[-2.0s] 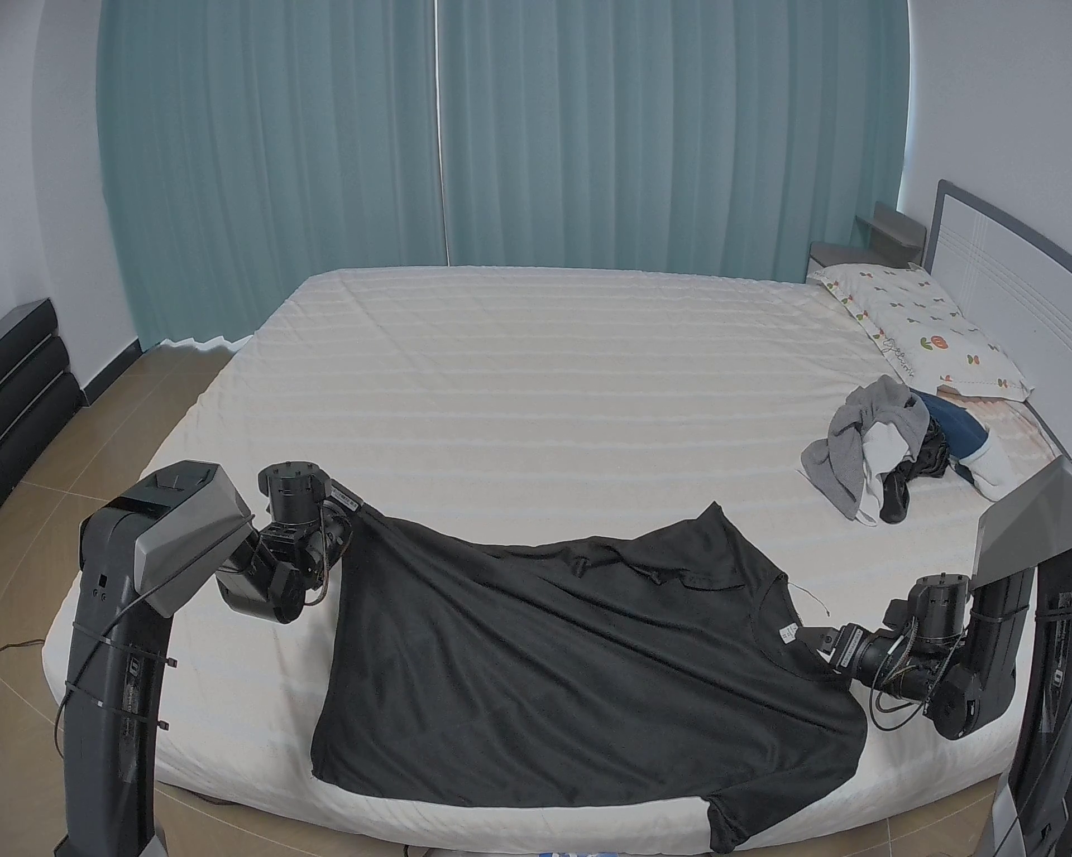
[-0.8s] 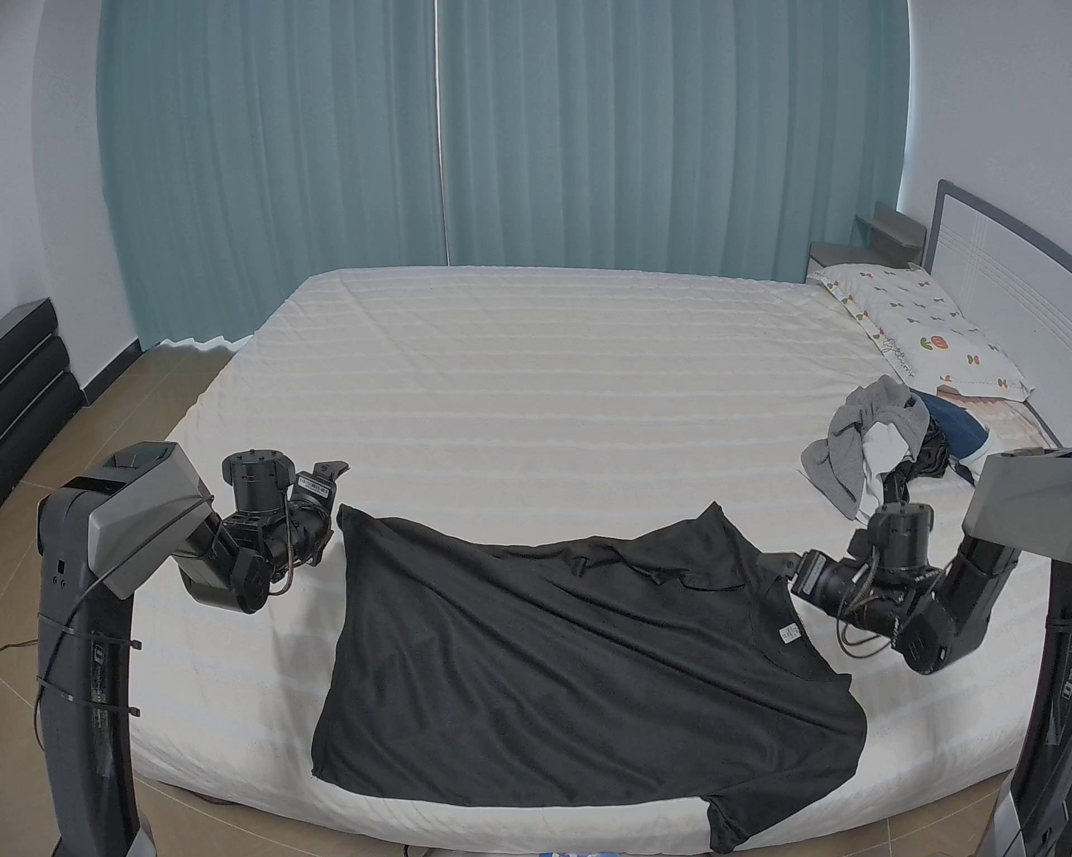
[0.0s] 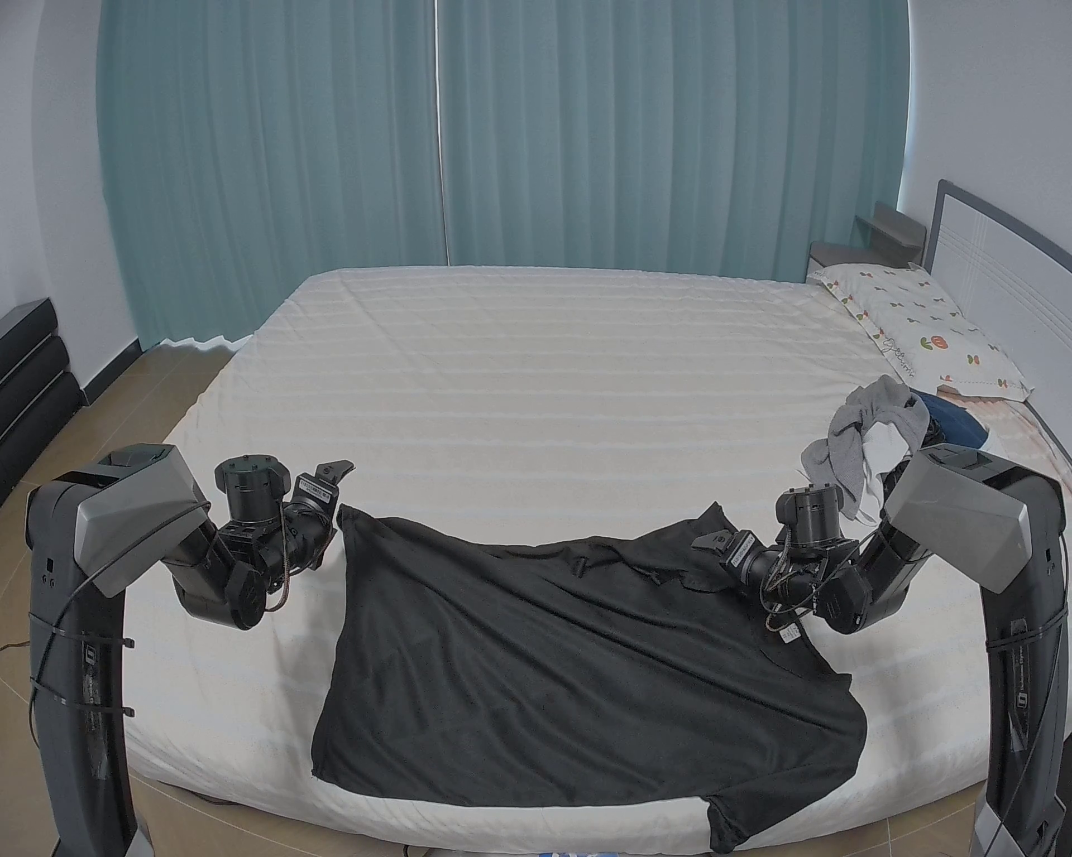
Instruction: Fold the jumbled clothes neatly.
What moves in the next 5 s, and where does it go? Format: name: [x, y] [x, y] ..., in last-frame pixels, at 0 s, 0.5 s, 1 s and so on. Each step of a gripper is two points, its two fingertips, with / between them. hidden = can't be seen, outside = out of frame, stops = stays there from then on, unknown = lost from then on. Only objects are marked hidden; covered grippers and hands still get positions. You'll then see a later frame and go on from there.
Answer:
black T-shirt: [585, 673] [585, 673] [586, 663] [586, 666] [586, 666] [586, 666] [586, 666] [592, 661] [601, 655] stops
robot's left gripper: [334, 528]/[351, 466] [335, 527]/[352, 466] [335, 526]/[352, 465] [335, 527]/[351, 466] [335, 527]/[352, 466] [335, 527]/[352, 466] [335, 527]/[352, 466] [334, 526]/[351, 465] [336, 530]/[359, 474] [340, 540]/[369, 487] [342, 534]/[378, 483]
robot's right gripper: [699, 538]/[739, 582] [708, 547]/[722, 562] [711, 460]/[713, 463] [710, 440]/[732, 469] [737, 469]/[768, 509] [731, 506]/[766, 540] [748, 525]/[752, 529] [776, 506]/[778, 508] [801, 491]/[803, 493] [807, 487]/[808, 489] [813, 483]/[814, 486]

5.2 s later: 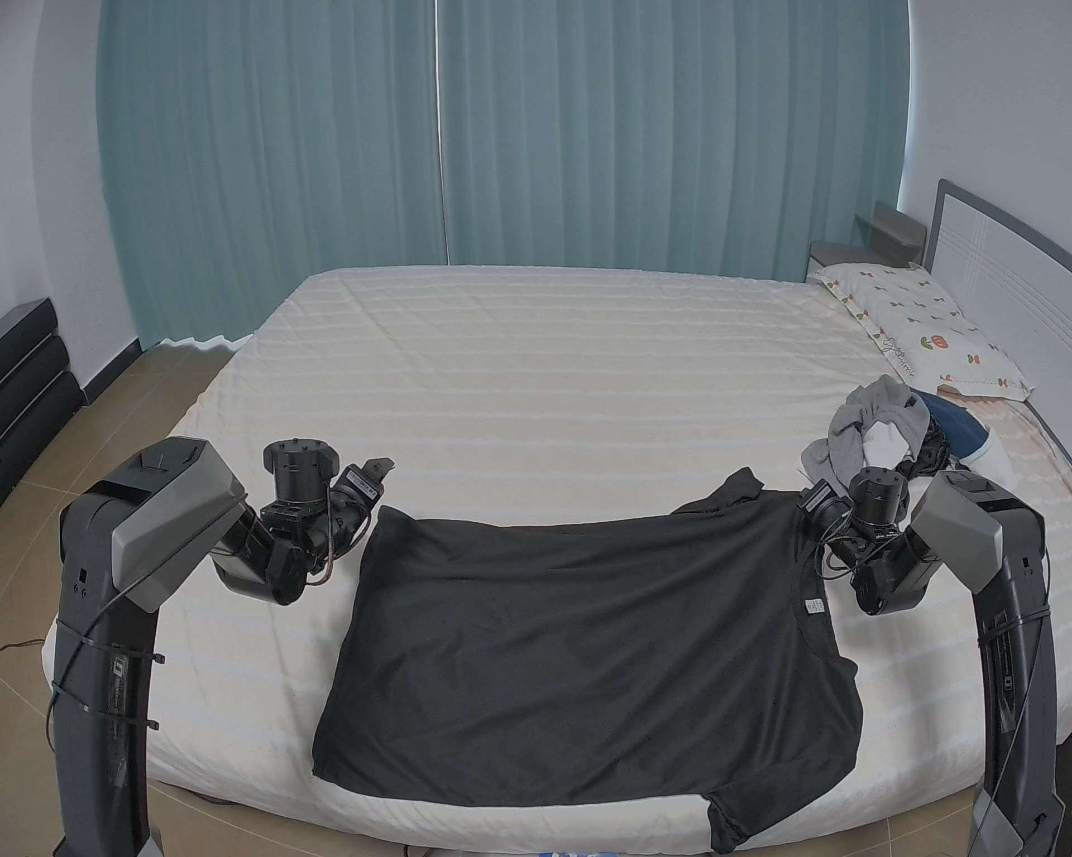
robot's left gripper: [356, 515]/[392, 464] [376, 531]/[414, 483] [389, 513]/[391, 510] [371, 504]/[374, 501] [369, 532]/[403, 490] [385, 528]/[401, 509] [376, 497]/[379, 494] [364, 496]/[366, 493] [361, 497]/[363, 494] [353, 512]/[374, 481] [326, 513]/[358, 461]
robot's right gripper: [808, 487]/[810, 489] [793, 493]/[795, 495] [795, 490]/[796, 492] [802, 477]/[803, 479] [796, 484]/[798, 486] [795, 486]/[796, 488] [796, 480]/[798, 483] [803, 461]/[804, 463] [798, 471]/[799, 473] [785, 471]/[811, 498] [790, 452]/[825, 490]

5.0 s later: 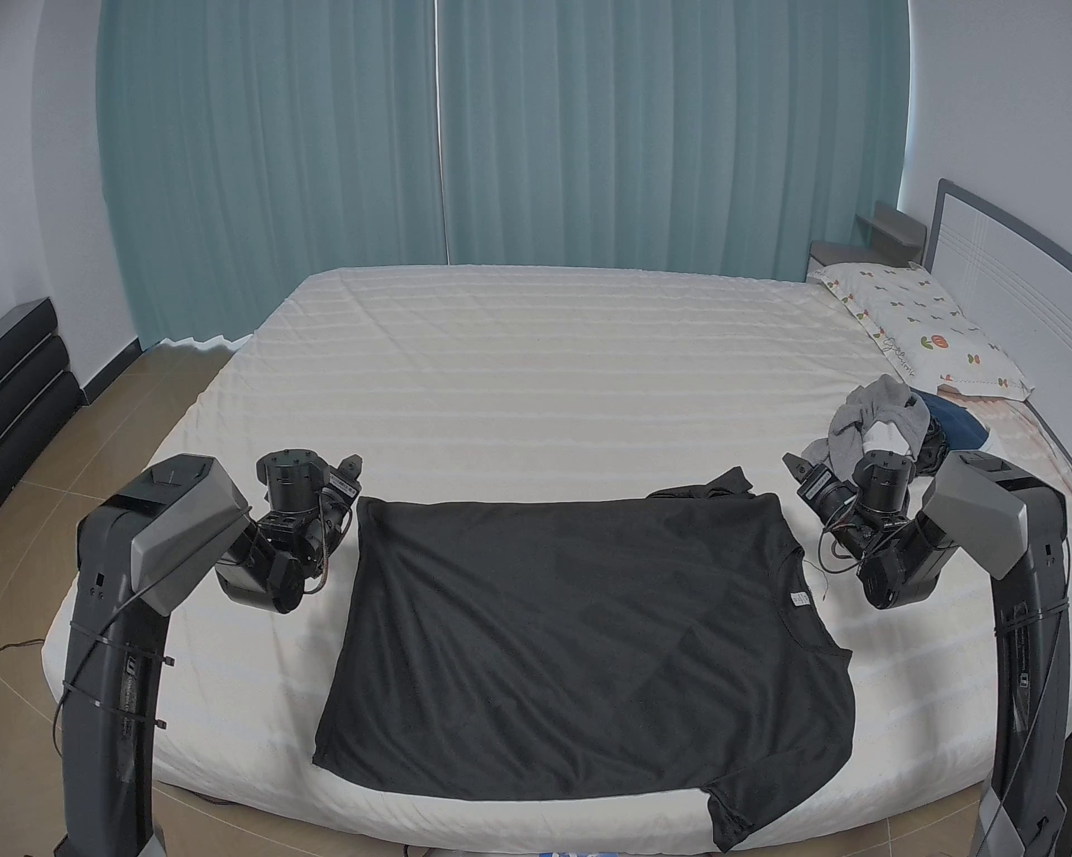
black T-shirt: [590, 641] [590, 641] [590, 641] [589, 624] [586, 587] [585, 572] stops
robot's left gripper: [326, 513]/[358, 461] [314, 510]/[349, 453] [335, 624]/[375, 567] [348, 676]/[389, 621] [335, 679]/[380, 630] [334, 685]/[381, 638] [325, 693]/[378, 653] [325, 698]/[380, 661] [342, 683]/[351, 679] [328, 688]/[331, 687] [328, 686]/[332, 684]
robot's right gripper: [790, 452]/[825, 490] [802, 483]/[841, 523] [799, 578]/[838, 619] [796, 632]/[837, 662] [793, 638]/[835, 668] [791, 643]/[833, 672] [790, 647]/[833, 674] [790, 649]/[832, 677] [790, 650]/[832, 678] stops

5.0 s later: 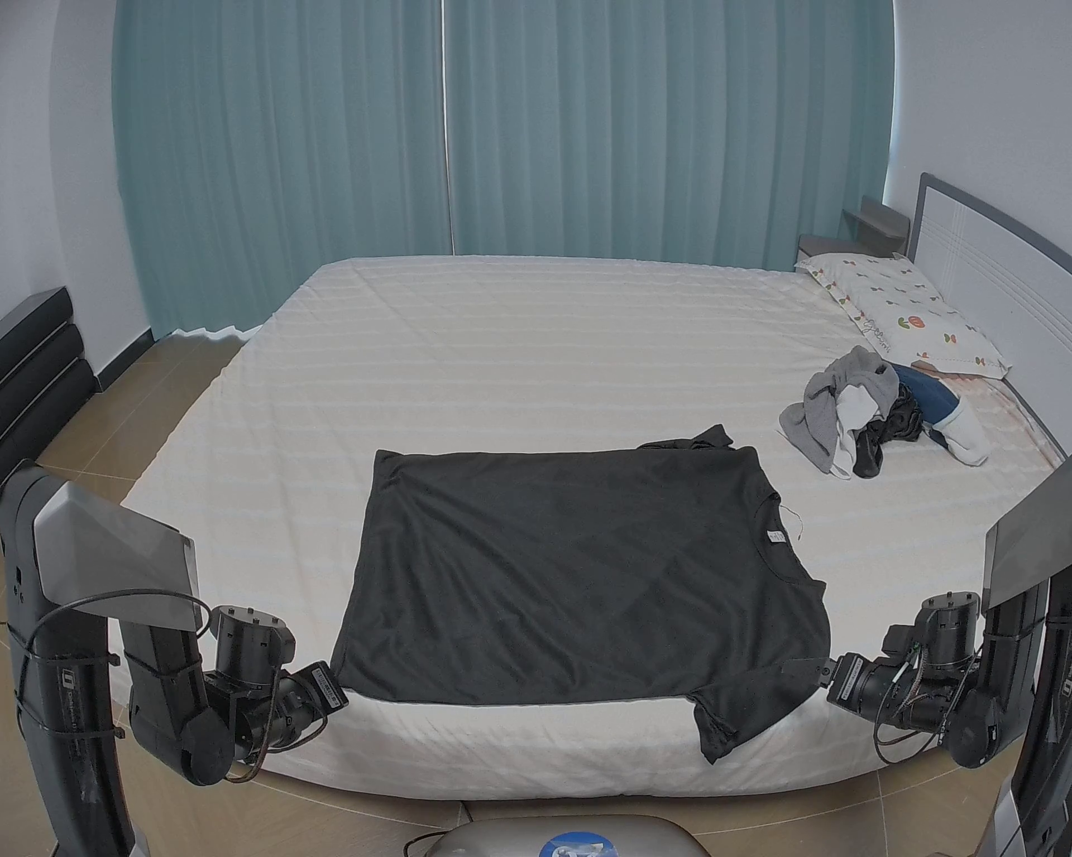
robot's left gripper: [328, 686]/[332, 684] [323, 686]/[379, 651] [343, 679]/[346, 677] [337, 681]/[341, 679] [342, 670]/[345, 668] [341, 663]/[344, 660] [337, 647]/[340, 645] stops
robot's right gripper: [788, 659]/[833, 683] [788, 661]/[832, 685] [787, 661]/[832, 685] [787, 663]/[832, 686] [797, 639]/[840, 666] [813, 634]/[816, 636] [809, 594]/[811, 596] [808, 591]/[810, 593] [789, 546]/[791, 548] [786, 538]/[823, 578] [772, 580]/[814, 613]

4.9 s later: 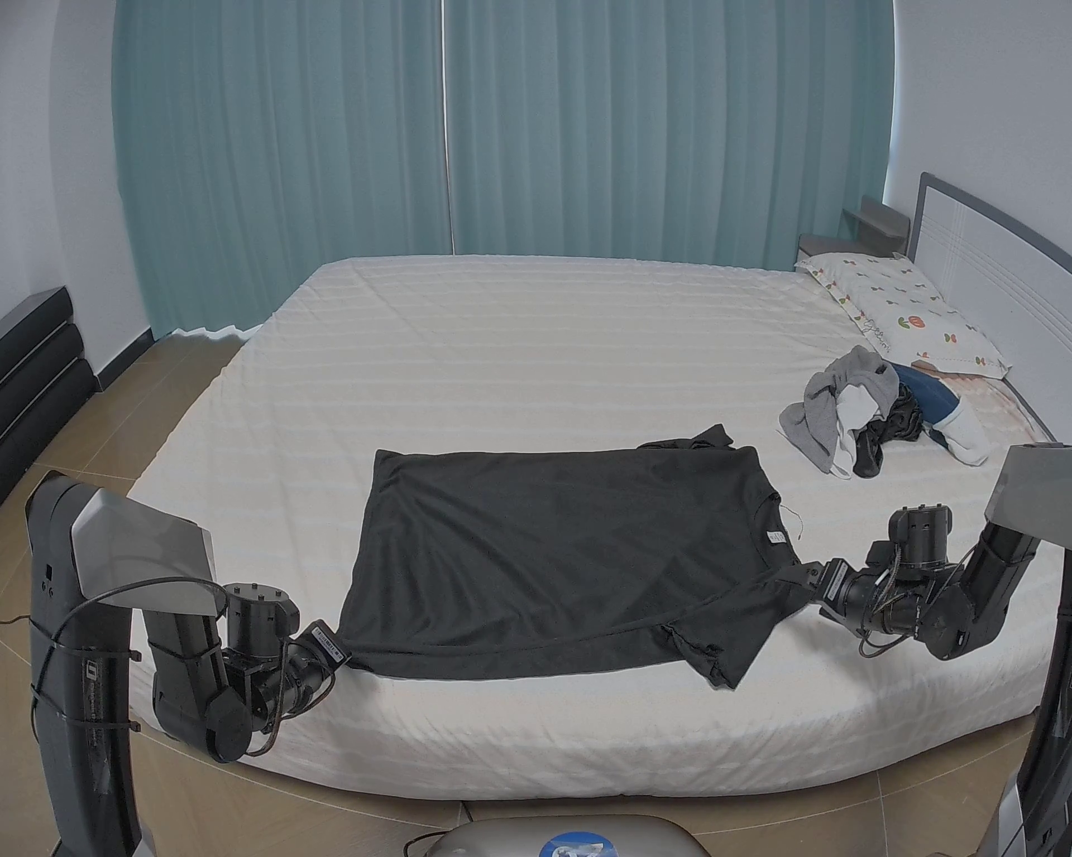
robot's right gripper: [783, 569]/[823, 604] [740, 619]/[774, 637] [774, 638]/[777, 639] [818, 667]/[821, 668] [806, 675]/[863, 679] [795, 653]/[851, 663] [802, 645]/[817, 650] [801, 608]/[804, 610] [786, 581]/[829, 611] [781, 636]/[829, 649] [801, 642]/[804, 643]

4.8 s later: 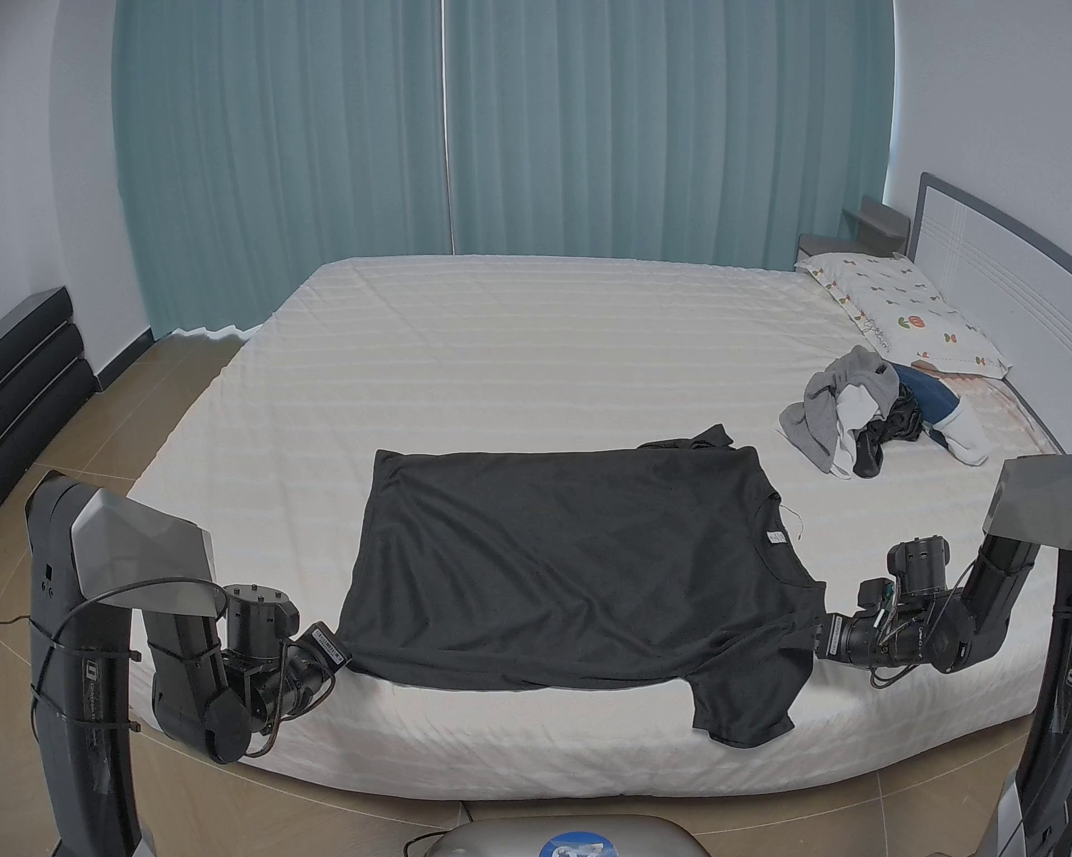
robot's right gripper: [785, 635]/[818, 644] [814, 642]/[817, 643] [847, 658]/[849, 658] [855, 667]/[858, 667] [824, 664]/[874, 665] [796, 616]/[840, 634] [812, 611]/[814, 612] [813, 567]/[815, 568] [801, 571]/[842, 601] [786, 647]/[831, 655] [771, 665]/[815, 669]

